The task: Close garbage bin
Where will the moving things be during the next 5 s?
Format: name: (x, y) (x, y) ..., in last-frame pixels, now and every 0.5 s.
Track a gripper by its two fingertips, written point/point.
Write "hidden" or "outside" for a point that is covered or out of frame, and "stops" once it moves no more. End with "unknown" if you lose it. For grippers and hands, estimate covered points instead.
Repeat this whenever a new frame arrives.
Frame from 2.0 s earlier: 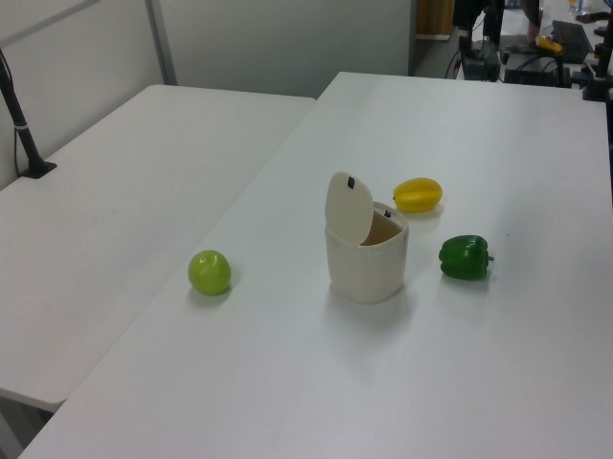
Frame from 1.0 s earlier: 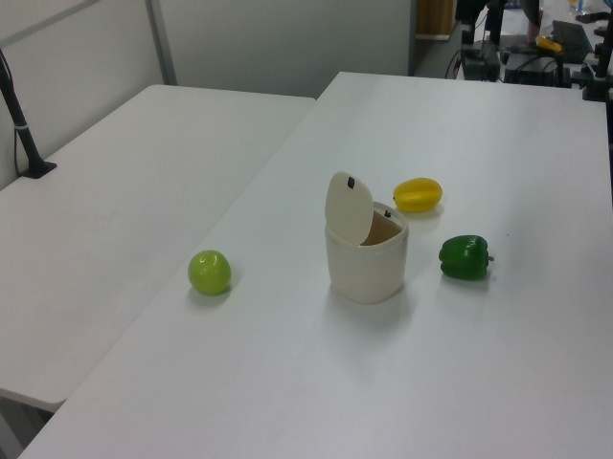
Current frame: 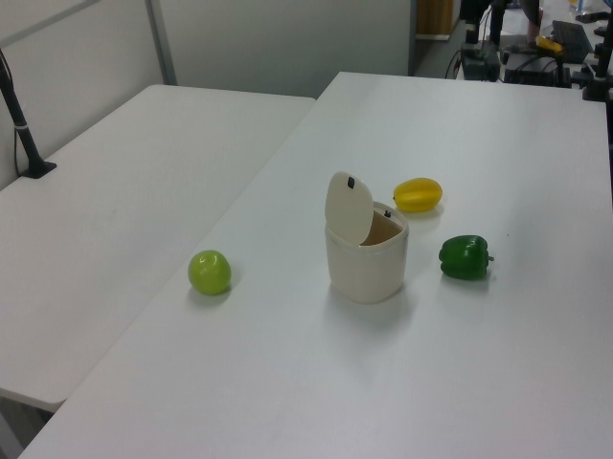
gripper: (496, 30)/(473, 43) (492, 36)/(470, 47) (487, 43)/(466, 53) (474, 59)/(471, 60) (458, 72)/(458, 72) (414, 91)/(415, 91) (360, 128)/(361, 129) (351, 164)/(351, 164) (339, 182)/(339, 182) (361, 183)/(361, 183) (373, 185)/(374, 185)

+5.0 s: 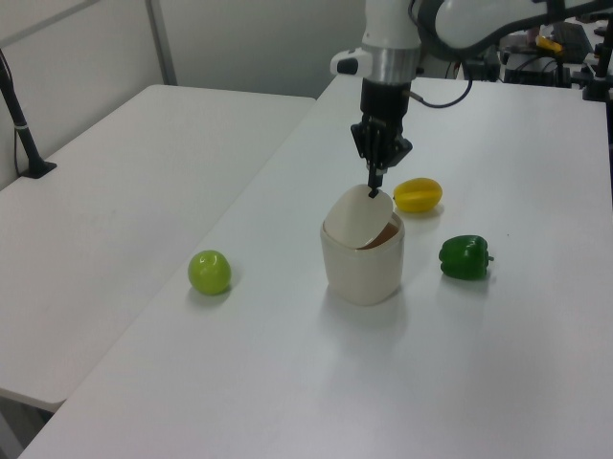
gripper: (374, 186)/(374, 186) (377, 194)/(377, 194) (381, 208)/(382, 208) (382, 214)/(382, 214) (384, 194)/(384, 194) (447, 102)/(447, 102) (491, 60)/(491, 60) (497, 50)/(490, 56) (506, 32)/(490, 42) (512, 20)/(493, 29) (512, 19)/(493, 29)

